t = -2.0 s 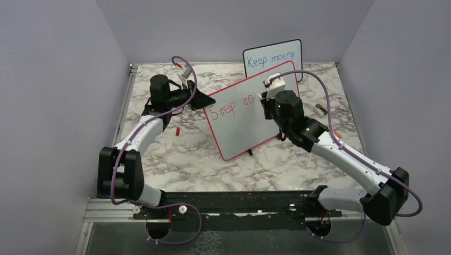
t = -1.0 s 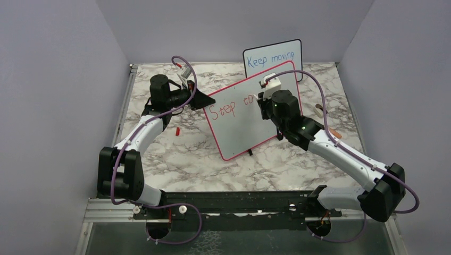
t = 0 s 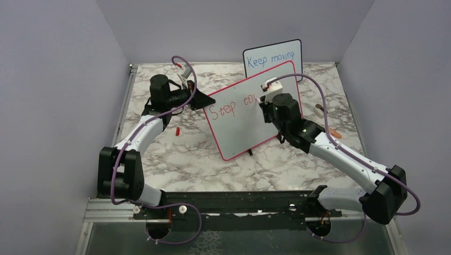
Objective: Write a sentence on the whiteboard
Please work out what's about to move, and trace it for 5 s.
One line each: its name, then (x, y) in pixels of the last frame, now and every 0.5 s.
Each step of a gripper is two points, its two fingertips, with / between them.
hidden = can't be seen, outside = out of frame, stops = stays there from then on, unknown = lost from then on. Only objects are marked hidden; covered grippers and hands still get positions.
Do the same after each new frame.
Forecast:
white marker with red tip: (263, 105) (263, 101) (263, 101) (265, 103) (266, 101) (266, 97) stops
robot's right gripper: (263, 105)/(265, 104) (262, 100)/(265, 99) (264, 104)/(266, 103) (264, 106)/(267, 105) (265, 100)/(267, 99) (266, 97)/(268, 96) (271, 97)/(274, 96) (271, 97)/(273, 97) (270, 97)/(272, 96) stops

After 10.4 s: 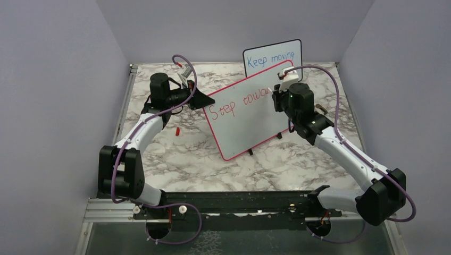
robot's right gripper: (274, 94)/(276, 94) (274, 93)/(276, 92) (275, 99)/(277, 98) (275, 99)/(277, 98) (274, 95)/(276, 94) (275, 93)/(277, 92) (276, 93)/(279, 92) (283, 91)/(285, 91) (281, 93)/(284, 92) stops

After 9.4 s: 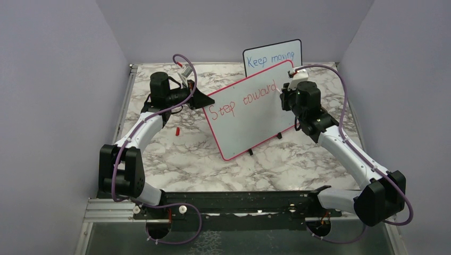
white marker with red tip: (283, 94) (286, 95) (281, 101) (276, 107) (266, 114) (255, 125) (250, 132) (246, 132) (243, 132) (241, 132) (239, 131)
robot's right gripper: (282, 94)/(284, 94) (284, 95)/(286, 95) (282, 97)/(284, 97) (274, 106)/(276, 106) (264, 114)/(266, 113) (254, 125)/(256, 124) (249, 131)/(251, 130) (245, 133)/(247, 131) (243, 132)/(245, 131) (241, 132)/(244, 130) (239, 129)/(241, 128)

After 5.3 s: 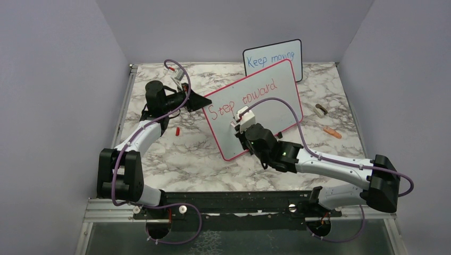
robot's right gripper: (238, 131)/(240, 130) (239, 135)/(241, 133) (241, 133)/(243, 132) (241, 131)/(243, 130) (242, 134)/(244, 132) (243, 140)/(245, 138) (239, 139)/(241, 137) (244, 131)/(247, 130) stops

